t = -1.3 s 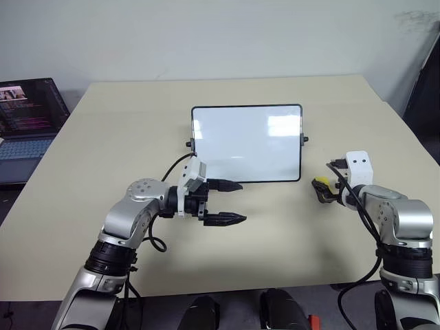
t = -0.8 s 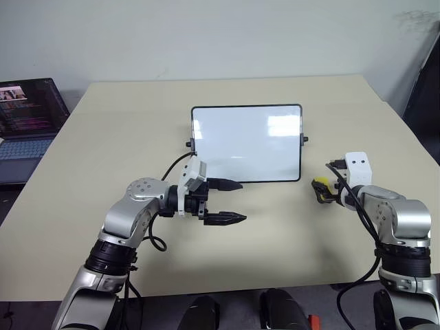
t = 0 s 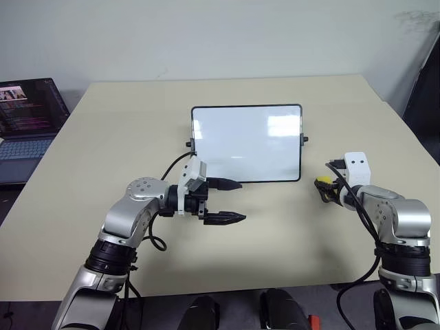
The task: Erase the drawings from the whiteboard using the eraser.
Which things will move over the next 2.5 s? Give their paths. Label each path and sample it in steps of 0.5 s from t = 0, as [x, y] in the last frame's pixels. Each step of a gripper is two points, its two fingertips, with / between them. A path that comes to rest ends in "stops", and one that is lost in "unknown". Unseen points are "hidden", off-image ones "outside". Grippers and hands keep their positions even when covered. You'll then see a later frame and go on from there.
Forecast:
left gripper: [242, 186]/[246, 217] [242, 186]/[246, 217] [242, 186]/[246, 217] [240, 184]/[245, 214] [211, 177]/[227, 198] [177, 173]/[205, 184]
right gripper: [315, 182]/[342, 172] [312, 183]/[340, 170] [314, 181]/[344, 167] [321, 176]/[354, 162] [342, 166]/[379, 159] [364, 158]/[406, 159]

